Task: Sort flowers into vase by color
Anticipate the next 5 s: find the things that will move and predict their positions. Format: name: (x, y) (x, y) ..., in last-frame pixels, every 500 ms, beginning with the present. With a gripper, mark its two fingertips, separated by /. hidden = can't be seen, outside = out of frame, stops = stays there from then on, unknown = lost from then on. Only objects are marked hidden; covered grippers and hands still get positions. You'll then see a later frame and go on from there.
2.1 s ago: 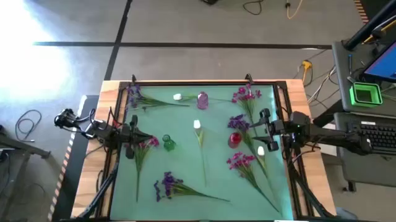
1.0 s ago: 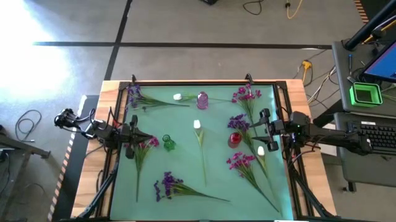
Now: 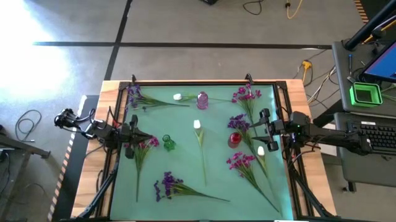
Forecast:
white tulip: (200, 147) (200, 147) (200, 147) (200, 147) (200, 147) (200, 147) (200, 147) (200, 147) (200, 146) (202, 143) (192, 129)
robot's left gripper: (153, 137)/(153, 137) (138, 122)/(138, 122) (150, 125)/(150, 125) (158, 129)/(158, 129) (159, 130)/(159, 130) (158, 127)/(158, 127) (155, 125)/(155, 125) (153, 118)/(153, 118) stops
robot's right gripper: (249, 138)/(247, 129) (249, 130)/(246, 125) (237, 121)/(237, 116) (224, 116)/(225, 110) (211, 119)/(214, 116) (203, 127)/(209, 123) (198, 133)/(205, 129) (196, 137)/(202, 134) (197, 141)/(203, 138) (200, 138)/(200, 138) (192, 127)/(192, 127)

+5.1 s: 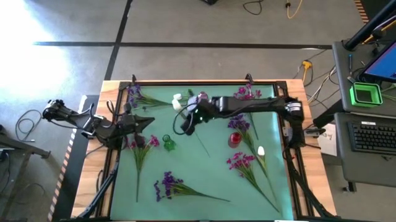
white tulip: (189, 125) (193, 89) (200, 76) (207, 69) (213, 61) (210, 67) (207, 73) (204, 78) stops
robot's left gripper: (155, 119)/(155, 119) (156, 120)/(156, 120) (157, 120)/(157, 120) (157, 120)/(157, 120) (157, 120)/(157, 120) (157, 120)/(157, 120) (158, 120)/(158, 120) (159, 121)/(159, 121) (160, 123)/(160, 123) (160, 121)/(160, 121) (159, 131)/(159, 131)
robot's right gripper: (185, 118)/(185, 118) (189, 83)/(189, 83) (215, 61)/(215, 61) (215, 60)/(215, 60) (213, 58)/(213, 58) (211, 61)/(212, 61) (206, 70)/(206, 70) (203, 76)/(203, 76) (202, 81)/(205, 78) (205, 88)/(210, 83) (211, 89)/(217, 84)

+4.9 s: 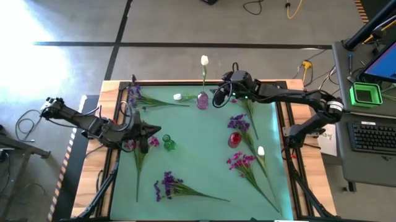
pink flower bunch: (140, 155) (140, 155) (140, 155) (140, 155) (140, 155) (140, 155) (143, 156) (144, 148) (149, 129) (151, 114) (159, 113)
robot's left gripper: (161, 129)/(161, 129) (151, 145)/(151, 145) (142, 164)/(142, 164) (135, 166)/(140, 168) (132, 164)/(140, 166) (135, 165)/(143, 166) (139, 166)/(141, 166) (133, 158)/(133, 158) (145, 143)/(145, 143) (147, 124)/(147, 124) (157, 128)/(157, 128)
robot's right gripper: (210, 89)/(216, 84) (216, 94)/(221, 89) (216, 103)/(221, 97) (215, 107)/(219, 100) (215, 108)/(219, 101) (216, 109)/(220, 102) (216, 110)/(220, 103) (216, 110)/(220, 103) stops

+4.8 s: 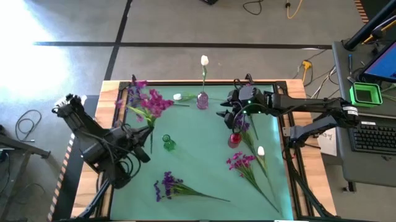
pink flower bunch: (150, 110) (173, 116) (193, 134) (190, 134) (169, 120) (163, 117) (157, 113) (159, 116) (161, 118) stops
robot's left gripper: (153, 126)/(153, 126) (164, 124)/(164, 124) (178, 136)/(178, 136) (182, 133)/(182, 133) (168, 128)/(168, 128) (162, 126)/(162, 126) (163, 124)/(163, 124) (163, 124)/(164, 126) (163, 126)/(165, 134) (153, 124)/(156, 130) (148, 128)/(151, 134)
robot's right gripper: (217, 113)/(220, 105) (217, 113)/(220, 105) (218, 115)/(221, 106) (222, 116)/(224, 107) (221, 116)/(223, 108) (221, 116)/(223, 108) (220, 115)/(223, 107) (220, 115)/(223, 107) (220, 116)/(223, 107) (220, 121)/(222, 114) (221, 127)/(222, 120)

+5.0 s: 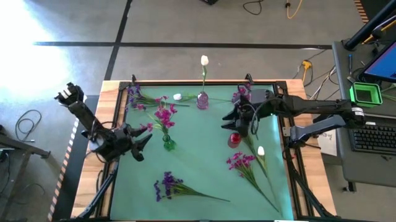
purple flower bunch: (183, 189) (183, 189) (183, 189) (183, 189) (183, 189) (183, 188) (183, 188) (182, 187) (181, 185) (180, 182) (180, 169)
robot's left gripper: (148, 128)/(151, 134) (144, 144)/(145, 152) (145, 151)/(145, 160) (146, 153)/(146, 162) stops
robot's right gripper: (221, 127)/(222, 120) (210, 152)/(211, 143) (196, 169)/(197, 159) (188, 179)/(188, 169) (183, 185)/(184, 173) (185, 195)/(187, 183) (188, 195)/(190, 184) (189, 191)/(190, 186) (189, 189)/(189, 188) (185, 184)/(185, 183) (169, 178)/(169, 177)

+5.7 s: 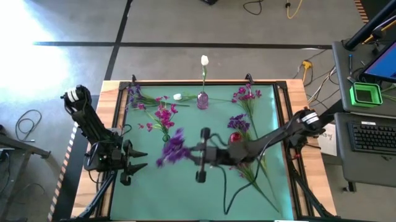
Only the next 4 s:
purple flower bunch: (180, 151) (208, 128) (236, 106) (252, 101) (254, 102) (249, 104) (247, 105) (245, 109) (242, 113)
robot's right gripper: (180, 152)/(180, 150) (202, 133)/(202, 132) (228, 108)/(229, 107) (247, 106)/(247, 106) (247, 108)/(247, 107) (242, 112)/(243, 111) (241, 113)/(244, 110) (241, 119)/(247, 113) (244, 131)/(248, 124)

